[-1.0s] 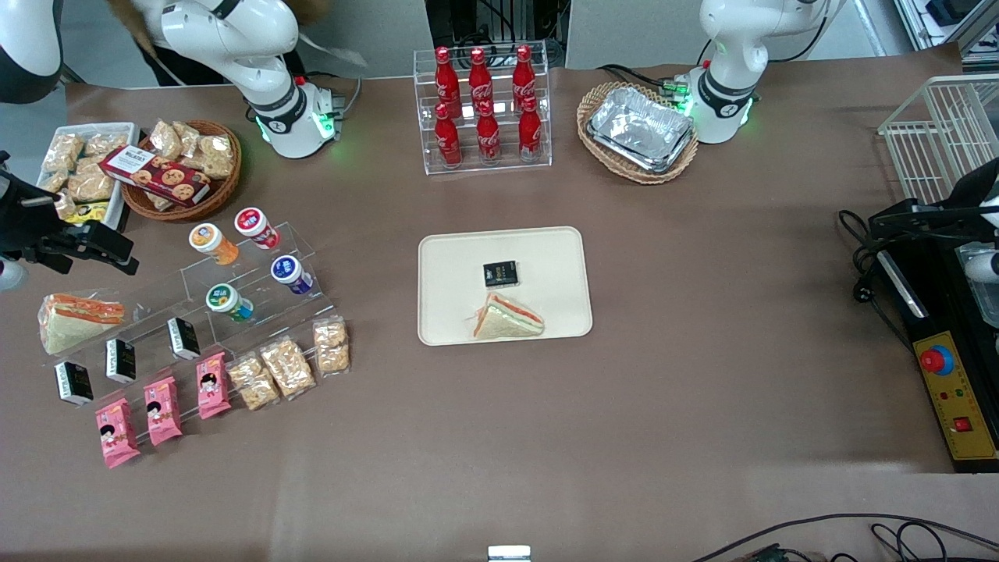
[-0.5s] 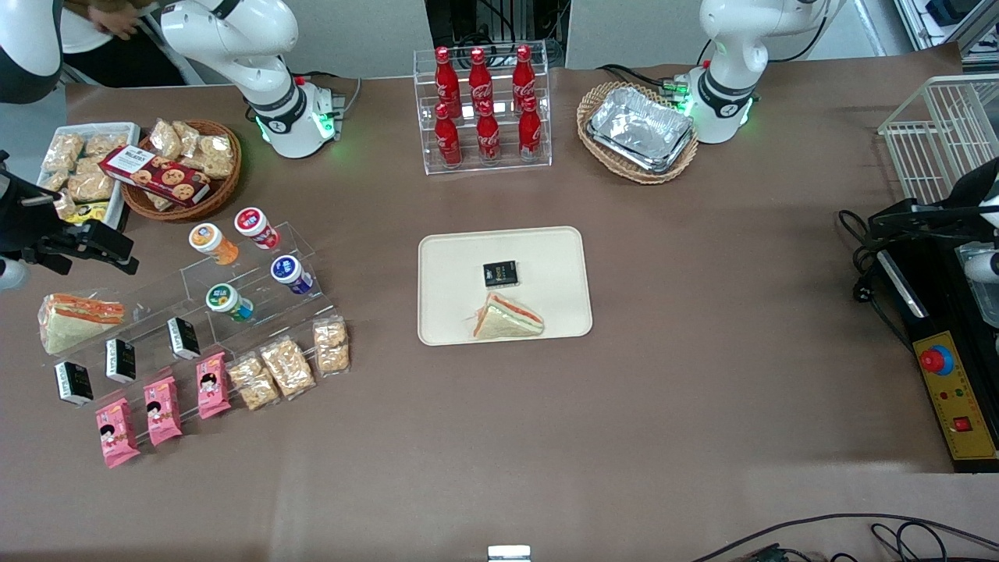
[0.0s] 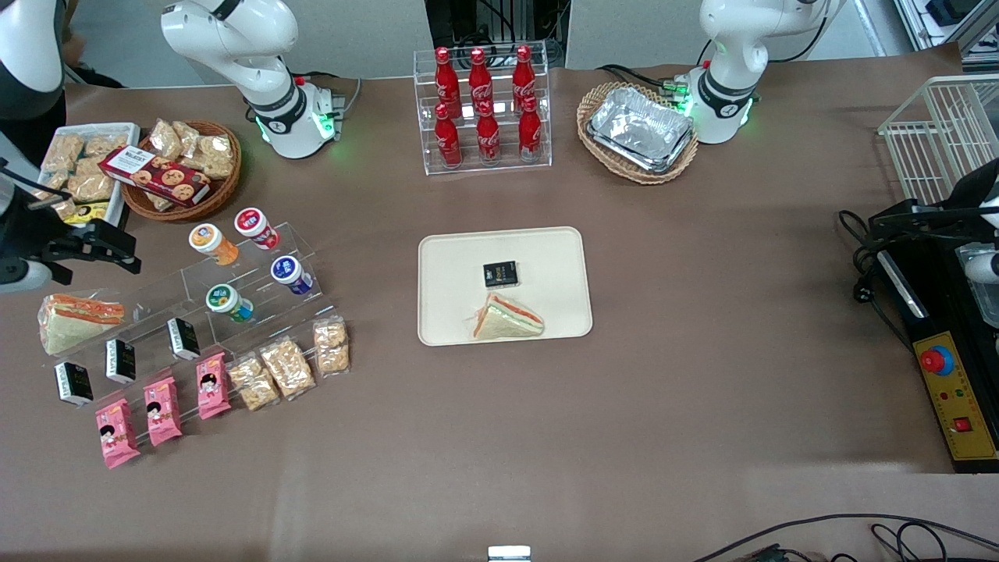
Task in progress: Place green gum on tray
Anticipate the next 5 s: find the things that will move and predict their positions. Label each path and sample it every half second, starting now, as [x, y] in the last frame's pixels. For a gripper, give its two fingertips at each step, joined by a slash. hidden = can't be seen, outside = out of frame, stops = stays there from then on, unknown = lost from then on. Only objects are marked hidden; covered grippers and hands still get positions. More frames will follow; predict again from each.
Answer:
green gum bottle: [229, 303] [229, 303] [229, 303] [229, 303] [229, 303] [229, 303] [228, 302] [193, 291] [162, 274] [186, 247] [309, 225]
gripper: [76, 278]/[138, 268] [122, 294]/[176, 286] [164, 298]/[212, 291] [186, 302]/[231, 295] [199, 303]/[242, 296] [205, 303]/[246, 297] [215, 304]/[241, 300] [192, 302]/[221, 297] [132, 267]/[166, 261] [155, 244]/[191, 238] [281, 214]/[316, 215]

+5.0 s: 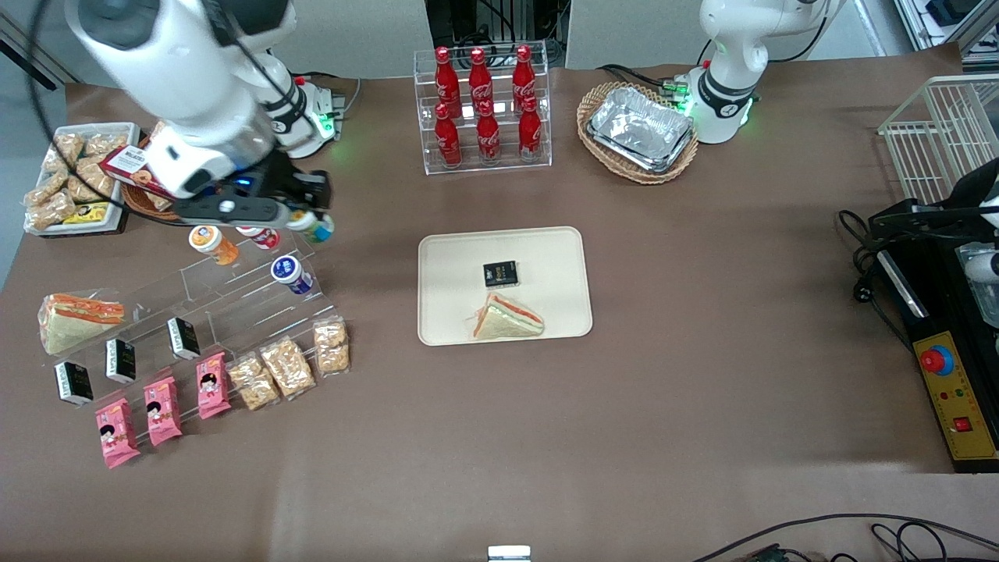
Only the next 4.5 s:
green gum bottle: [311, 225] [378, 252] [416, 262] [439, 262] stops
gripper: [283, 214]/[318, 215] [363, 244]/[393, 248] [401, 256]/[426, 261] [426, 260]/[449, 265] [419, 256]/[456, 265] [417, 258]/[454, 268] [405, 246]/[445, 256] [379, 212]/[429, 218] [274, 216]/[333, 215] [121, 258]/[181, 249]

